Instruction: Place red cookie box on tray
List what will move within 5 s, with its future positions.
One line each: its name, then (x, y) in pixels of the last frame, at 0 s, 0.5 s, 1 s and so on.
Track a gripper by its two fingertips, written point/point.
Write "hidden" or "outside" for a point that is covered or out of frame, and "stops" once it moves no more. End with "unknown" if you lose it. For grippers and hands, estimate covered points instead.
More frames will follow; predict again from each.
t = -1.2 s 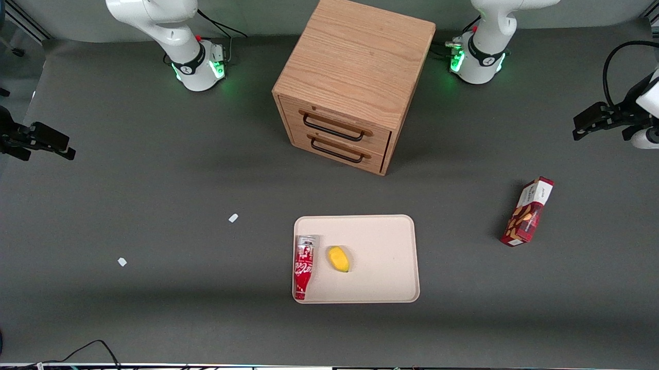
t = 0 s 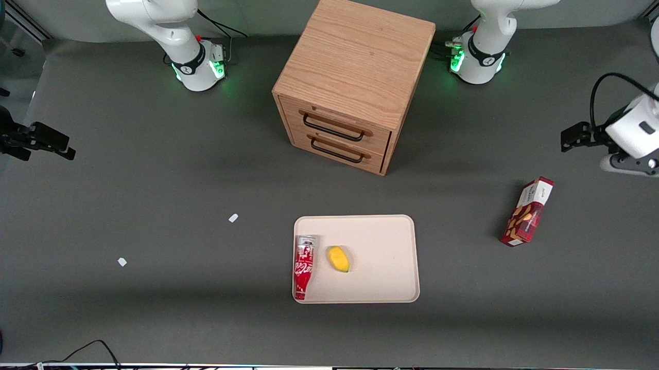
red cookie box: (528, 212) (528, 212) (528, 212) (528, 212) (528, 212) (535, 213) (552, 211) (517, 212) (459, 227) (426, 242) (411, 250)
gripper: (564, 148)/(607, 153) (545, 179)/(582, 188) (525, 193)/(557, 206) (519, 201)/(547, 215) (520, 208)/(533, 214) (526, 210)/(531, 213) (563, 207)/(570, 209) (511, 207)/(518, 207) (441, 233)/(447, 233) (411, 247)/(416, 247) (407, 248)/(412, 248)

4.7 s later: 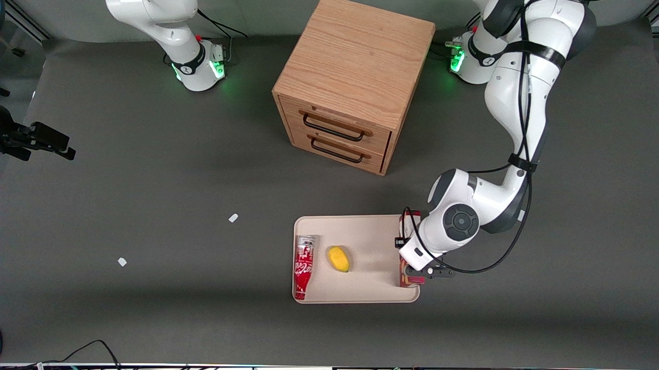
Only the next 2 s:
gripper: (408, 248)/(413, 248) (404, 251)/(416, 250) (398, 256)/(428, 255) (454, 247)/(489, 242) (544, 191)/(586, 191)

